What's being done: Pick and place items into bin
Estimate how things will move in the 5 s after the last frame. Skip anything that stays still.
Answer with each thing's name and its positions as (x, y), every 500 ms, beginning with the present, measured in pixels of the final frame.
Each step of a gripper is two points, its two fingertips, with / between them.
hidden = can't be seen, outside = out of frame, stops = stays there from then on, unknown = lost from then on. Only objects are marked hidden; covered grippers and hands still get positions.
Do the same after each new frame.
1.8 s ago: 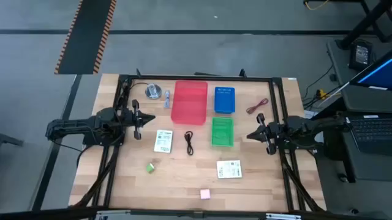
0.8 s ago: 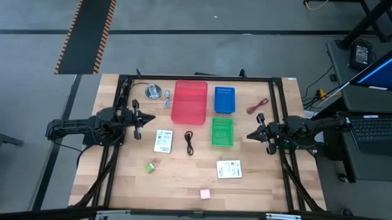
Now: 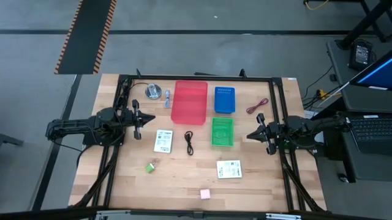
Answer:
robot's left gripper: (155, 117)/(156, 117) (156, 117)/(156, 117) (156, 117)/(156, 117) (155, 117)/(156, 117) (156, 117)/(156, 117) (157, 114)/(157, 114) (161, 119)/(161, 120) (163, 124)/(163, 124) (164, 133)/(164, 133) (162, 135)/(162, 135) (158, 135)/(158, 135)
robot's right gripper: (247, 137)/(247, 137) (247, 137)/(247, 137) (247, 137)/(247, 137) (247, 137)/(247, 137) (247, 134)/(247, 134) (245, 125)/(245, 125) (233, 121)/(233, 121) (224, 125)/(224, 125) (215, 128)/(215, 128) (209, 128)/(209, 128) (195, 132)/(195, 132)

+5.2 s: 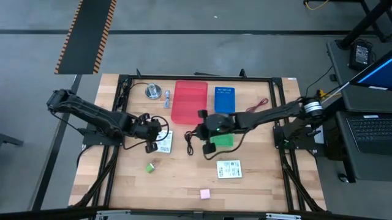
robot's right gripper: (190, 135)/(190, 135) (186, 141)/(185, 137) (185, 141)/(184, 137) (185, 145)/(184, 141) (186, 148)/(185, 144) (186, 148)/(185, 144) (186, 148)/(185, 144) (186, 148)/(185, 144) (185, 149)/(184, 145) (180, 155)/(178, 147) (172, 159)/(169, 151)

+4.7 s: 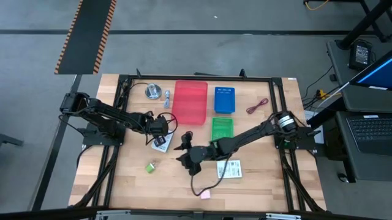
white product box: (162, 141) (163, 142) (163, 143) (164, 145) (164, 145) (163, 145) (163, 145) (167, 144) (171, 142) (191, 128) (208, 114)
robot's left gripper: (159, 131)/(159, 131) (160, 132)/(160, 132) (160, 132)/(160, 132) (162, 133)/(162, 134) (163, 134)/(163, 134) (166, 137)/(166, 137) (166, 136)/(166, 136) (167, 131)/(167, 131) (167, 125)/(167, 125) stops
robot's right gripper: (176, 158)/(174, 150) (170, 158)/(168, 151) (170, 153)/(168, 146) (169, 154)/(167, 147) (168, 149)/(167, 143) (168, 146)/(166, 140) (168, 145)/(168, 144) (172, 147)/(172, 146) (179, 141)/(178, 141) (198, 128)/(198, 128) (214, 116)/(214, 115)

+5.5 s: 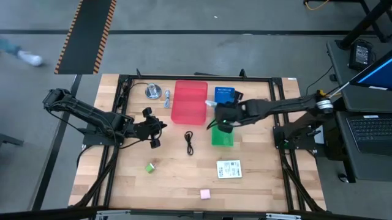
white product box: (216, 105) (220, 97) (223, 97) (224, 96) (224, 96) (225, 100) (223, 99) (223, 99) (223, 101) stops
robot's right gripper: (223, 108)/(223, 107) (224, 102)/(224, 102) (225, 98)/(226, 98) (225, 98)/(225, 97) (226, 96)/(226, 96) (226, 102)/(227, 102) (224, 100)/(224, 100) (222, 100)/(223, 100) (223, 103)/(224, 103) (222, 101)/(226, 101) (223, 98)/(227, 97)

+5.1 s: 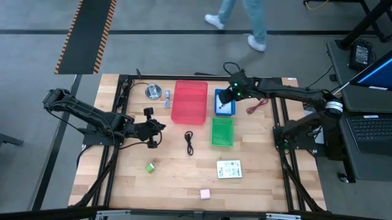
maroon coiled cable: (257, 106) (257, 106) (257, 106) (257, 106) (257, 106) (257, 106) (257, 106) (257, 107) (256, 109) (254, 112) (253, 115)
robot's right gripper: (225, 96)/(227, 96) (227, 94)/(227, 94) (241, 97)/(241, 97) (250, 103)/(250, 103) (258, 108)/(259, 105) (257, 109)/(258, 105) (259, 109)/(259, 105) (257, 111)/(257, 107) (255, 110)/(255, 107) (252, 109)/(252, 109) (251, 114)/(251, 114)

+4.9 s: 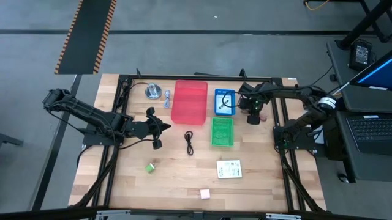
maroon coiled cable: (253, 114) (252, 115) (252, 116) (252, 116) (252, 116) (252, 114) (253, 108) (247, 104) (236, 103) (221, 103) (203, 99)
robot's right gripper: (251, 114)/(251, 114) (249, 114)/(249, 114) (249, 115)/(249, 114) (248, 117)/(248, 114) (248, 117)/(248, 115) (250, 114)/(250, 114) (249, 106)/(249, 106) (244, 102)/(244, 102) (230, 100)/(230, 100) (218, 102)/(218, 102) (201, 98)/(202, 98)

